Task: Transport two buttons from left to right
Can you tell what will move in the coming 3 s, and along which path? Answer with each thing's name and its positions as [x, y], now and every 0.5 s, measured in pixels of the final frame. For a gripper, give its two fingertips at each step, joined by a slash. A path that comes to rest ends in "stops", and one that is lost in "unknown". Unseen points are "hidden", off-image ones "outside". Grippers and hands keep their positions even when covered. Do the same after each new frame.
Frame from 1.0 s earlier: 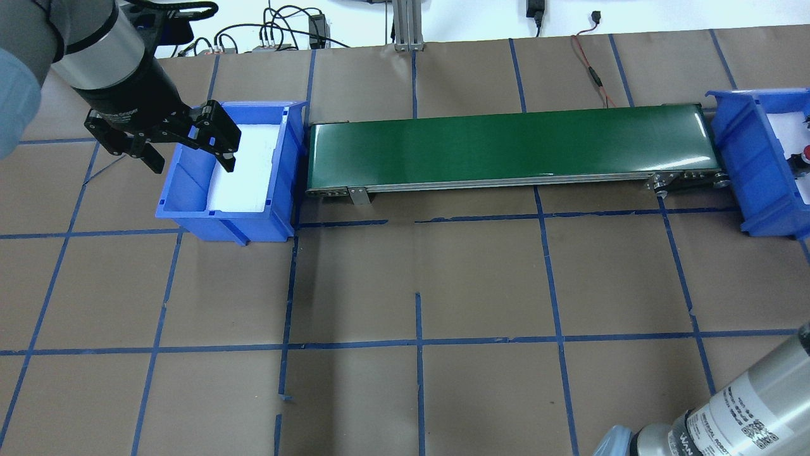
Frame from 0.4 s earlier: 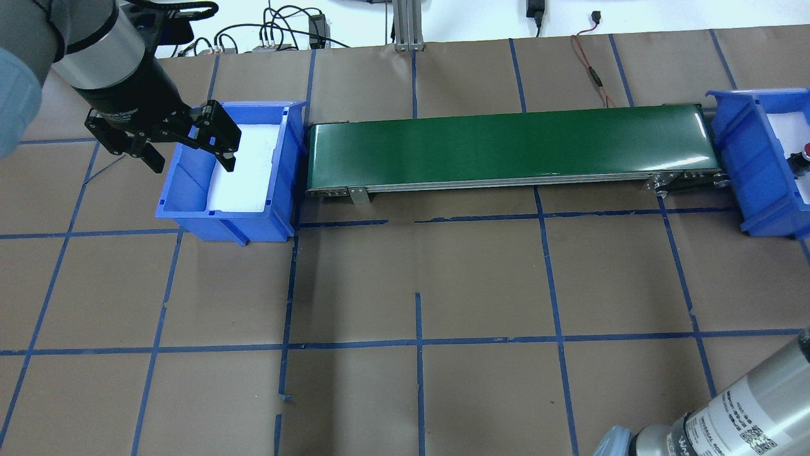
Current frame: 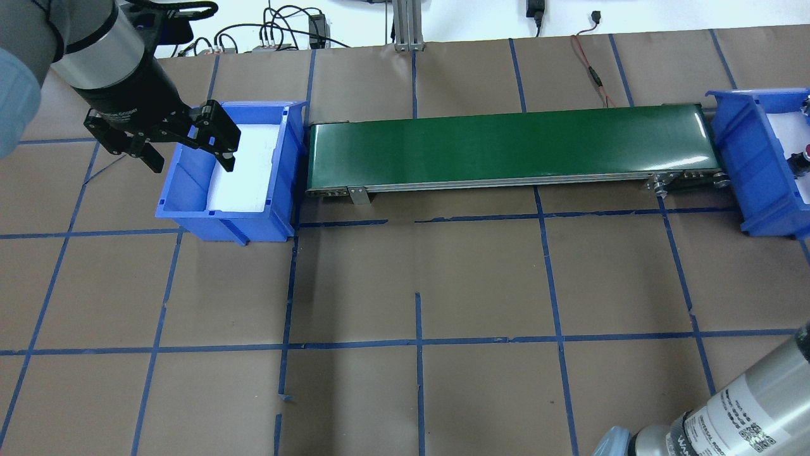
robot's right gripper: outside [808, 110]/outside [795, 108]/outside [786, 109]/outside [796, 84]/outside [738, 57]/[792, 36] [621, 83]/[680, 69]

